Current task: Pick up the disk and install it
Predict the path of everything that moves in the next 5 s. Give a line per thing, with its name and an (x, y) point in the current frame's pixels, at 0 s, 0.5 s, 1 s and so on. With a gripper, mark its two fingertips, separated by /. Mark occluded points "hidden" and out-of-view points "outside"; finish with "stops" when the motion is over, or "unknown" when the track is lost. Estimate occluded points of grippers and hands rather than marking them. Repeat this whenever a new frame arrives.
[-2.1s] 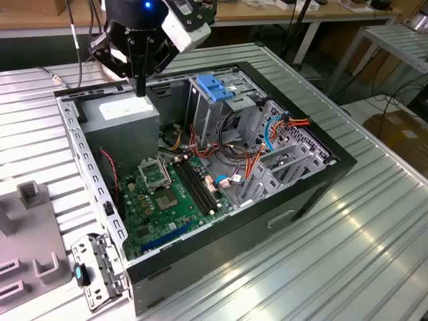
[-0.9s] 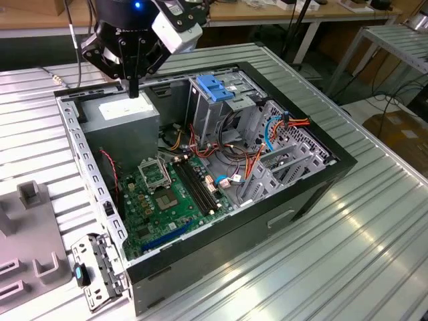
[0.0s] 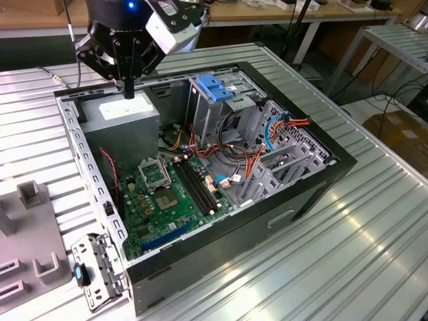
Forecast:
gripper: (132, 99)/(131, 99) (130, 99)/(129, 99) (128, 100)/(128, 100) (126, 100)/(126, 100) (125, 100)/(124, 100) (123, 101)/(123, 101) (122, 101)/(121, 101) (121, 101)/(120, 101) (119, 101)/(119, 102) (118, 102)/(118, 102) (115, 102)/(115, 102)

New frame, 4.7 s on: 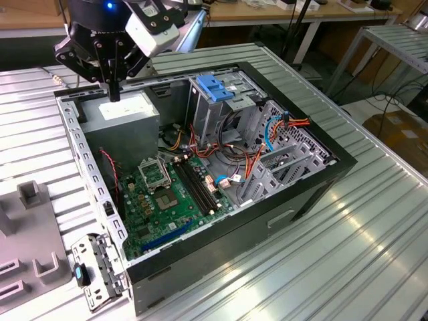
gripper: (117, 102)/(117, 102) (115, 102)/(114, 103) (113, 103)/(112, 103) (110, 103)/(110, 103) (106, 104)/(106, 104) (103, 105)/(102, 105) (100, 106)/(99, 106) (97, 106)/(97, 106) (94, 107)/(94, 107) (89, 108)/(89, 108) (85, 109)/(85, 109)

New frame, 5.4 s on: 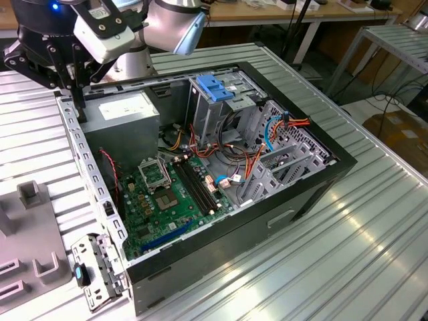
gripper: (83, 109)/(83, 109) (79, 110)/(79, 110) (75, 111)/(75, 111) (71, 112)/(71, 112) (68, 113)/(67, 113) (63, 114)/(62, 114) (59, 114)/(59, 114) (56, 115)/(56, 115) (52, 116)/(51, 116) (48, 117)/(48, 117) (43, 118)/(43, 118)

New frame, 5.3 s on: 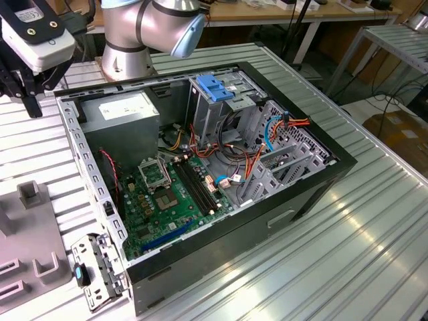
gripper: (40, 118)/(40, 119) (36, 119)/(35, 120) (31, 120)/(31, 120) (26, 121)/(26, 122) (21, 123)/(21, 123) (15, 124)/(15, 124) (10, 125)/(10, 125) (4, 126)/(3, 127) outside outside outside

